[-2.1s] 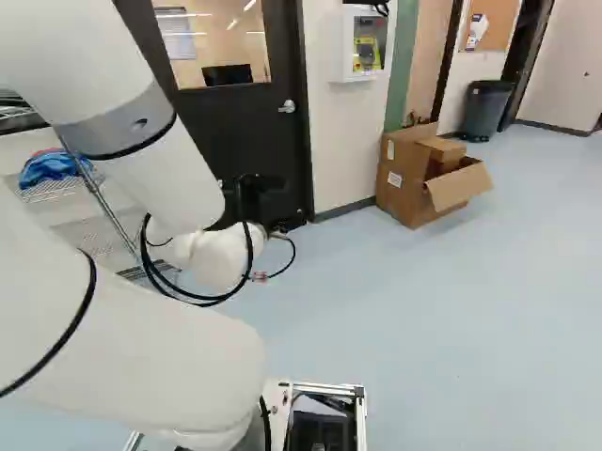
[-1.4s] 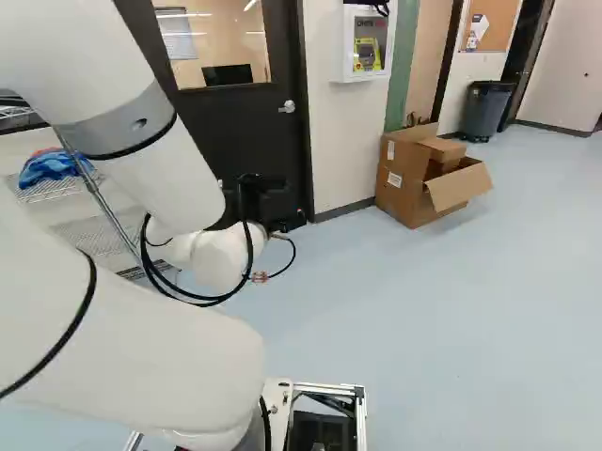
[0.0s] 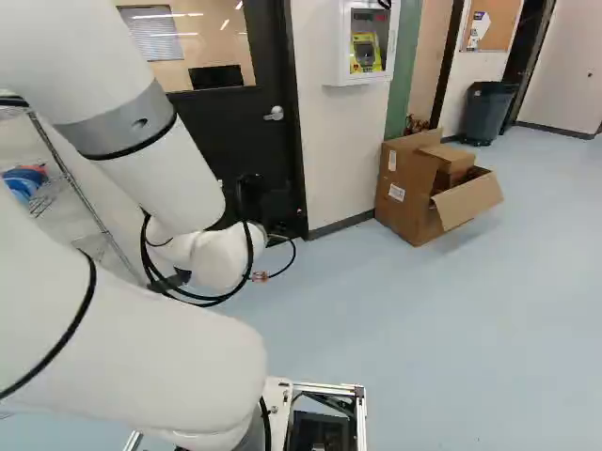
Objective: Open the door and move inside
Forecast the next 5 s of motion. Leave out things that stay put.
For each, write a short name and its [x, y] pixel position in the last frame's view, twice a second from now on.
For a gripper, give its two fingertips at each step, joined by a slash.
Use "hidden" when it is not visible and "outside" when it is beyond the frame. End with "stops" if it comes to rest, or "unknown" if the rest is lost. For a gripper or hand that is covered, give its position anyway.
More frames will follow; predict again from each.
dark door with window and lever handle: [211, 123] [213, 127] [224, 132] [233, 136] [233, 142] [219, 145] [211, 148] [207, 149] stops
black robot gripper: [297, 211]/[304, 214] [297, 211]/[304, 214] [297, 211]/[304, 214] [297, 211]/[304, 214] [297, 211]/[304, 214] [297, 211]/[304, 214] [297, 211]/[304, 214] [297, 211]/[304, 214] [297, 211]/[304, 214] [297, 199]/[304, 201] [297, 184]/[304, 187]

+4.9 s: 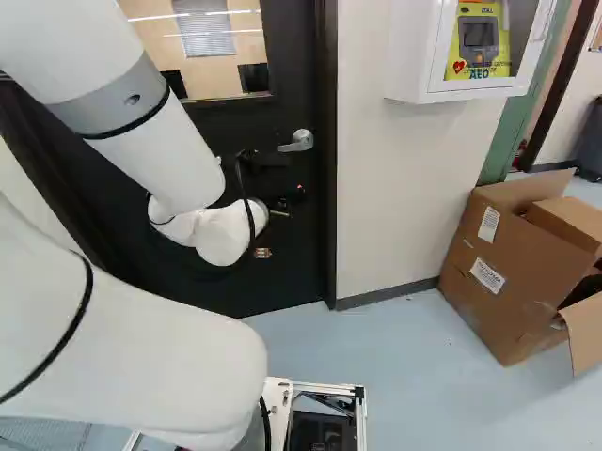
black robot gripper: [297, 187]/[304, 190] [296, 172]/[303, 175] [293, 159]/[300, 162] [289, 148]/[296, 151] [286, 137]/[292, 139] [283, 135]/[289, 138] [282, 140]/[289, 143] [284, 148]/[291, 151] [290, 157]/[296, 160] [295, 164]/[301, 167] [297, 167]/[303, 170]

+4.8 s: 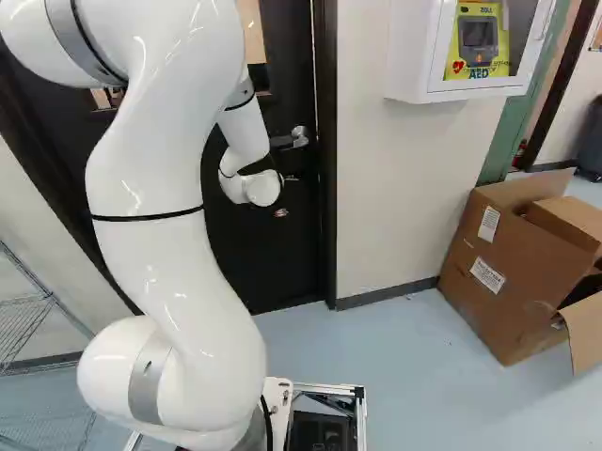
dark door with window and lever handle: [202, 148] [201, 148] [200, 147] [198, 146] [196, 145] [193, 144] stops
black robot gripper: [297, 167]/[303, 170] [297, 167]/[303, 170] [295, 165]/[301, 168] [293, 163]/[298, 166] [290, 161]/[295, 164] [285, 160]/[291, 163] [283, 160]/[289, 163] [286, 162]/[292, 164] [288, 164]/[294, 167] [290, 167]/[295, 170] [290, 170]/[296, 173]

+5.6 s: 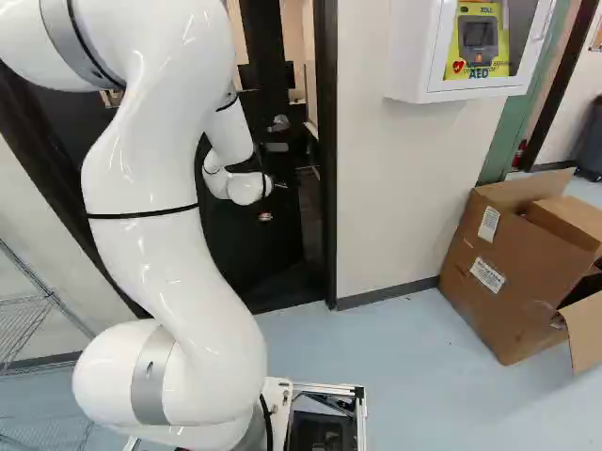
dark door with window and lever handle: [190, 143] [190, 143] [190, 143] [190, 143] [190, 143] [190, 143] [190, 143] [198, 143] [228, 141] [262, 139] [289, 138]
black robot gripper: [291, 175]/[296, 178] [291, 181]/[297, 184] [292, 188]/[298, 190] [295, 195]/[302, 198] [300, 204]/[307, 206] [305, 211]/[311, 214] stops

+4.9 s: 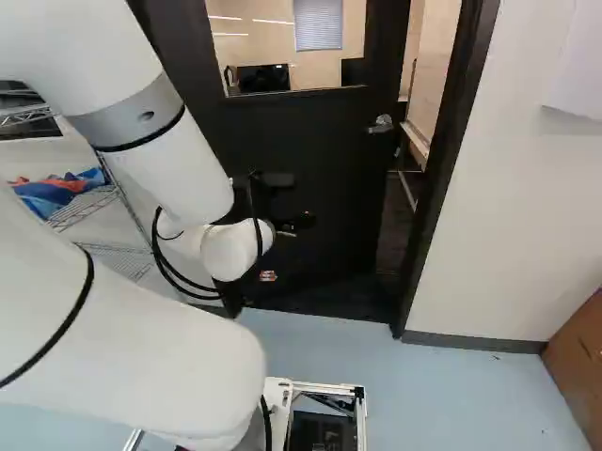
dark door with window and lever handle: [289, 137] [290, 140] [291, 144] [284, 148] [273, 153] [263, 156] [259, 158] [259, 159] [259, 159] [255, 158] [250, 157]
black robot gripper: [306, 215]/[312, 218] [306, 215]/[312, 218] [306, 215]/[312, 218] [306, 215]/[312, 218] [306, 215]/[312, 218] [306, 215]/[312, 218] [306, 215]/[312, 218] [305, 213]/[312, 216] [306, 209]/[312, 212] [303, 204]/[310, 207] [298, 197]/[304, 200]

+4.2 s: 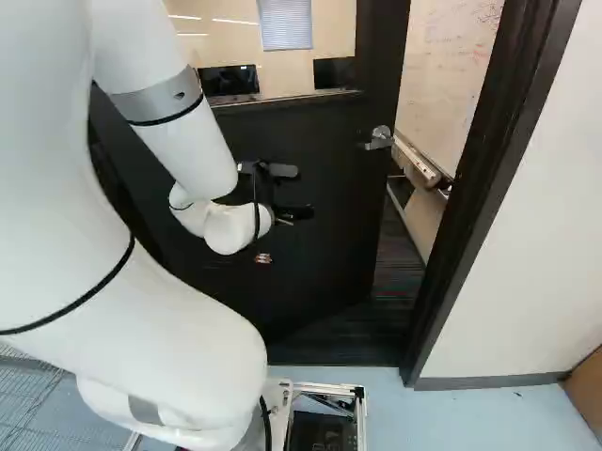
dark door with window and lever handle: [259, 159] [253, 158] [248, 156] [238, 155] [230, 154] [221, 153] [212, 152] [203, 152] [194, 151] [181, 151] [171, 151]
black robot gripper: [307, 208]/[313, 210] [301, 201]/[307, 204] [296, 195]/[301, 198] [291, 186]/[296, 189] [282, 179]/[288, 182] [273, 174]/[279, 177] [264, 171]/[270, 174] [254, 168]/[260, 171] [244, 165]/[249, 168] [236, 163]/[242, 166] [236, 163]/[242, 166]

